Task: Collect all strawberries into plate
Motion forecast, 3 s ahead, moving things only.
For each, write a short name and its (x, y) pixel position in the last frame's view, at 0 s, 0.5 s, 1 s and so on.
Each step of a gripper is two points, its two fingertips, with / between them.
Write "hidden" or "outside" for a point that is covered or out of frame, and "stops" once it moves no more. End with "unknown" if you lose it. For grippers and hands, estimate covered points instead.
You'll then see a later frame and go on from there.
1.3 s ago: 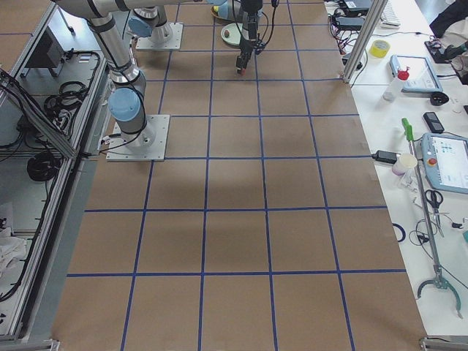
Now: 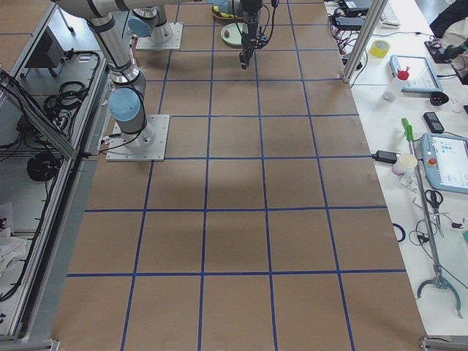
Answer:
red strawberry: (244, 67) hidden hidden hidden (238, 29) (240, 29) (242, 29)
robot's left gripper: (246, 66)/(244, 69) (253, 35)/(252, 38) (248, 21)/(248, 23) (243, 24)/(243, 26) (243, 20)/(243, 26) outside/(253, 1) outside

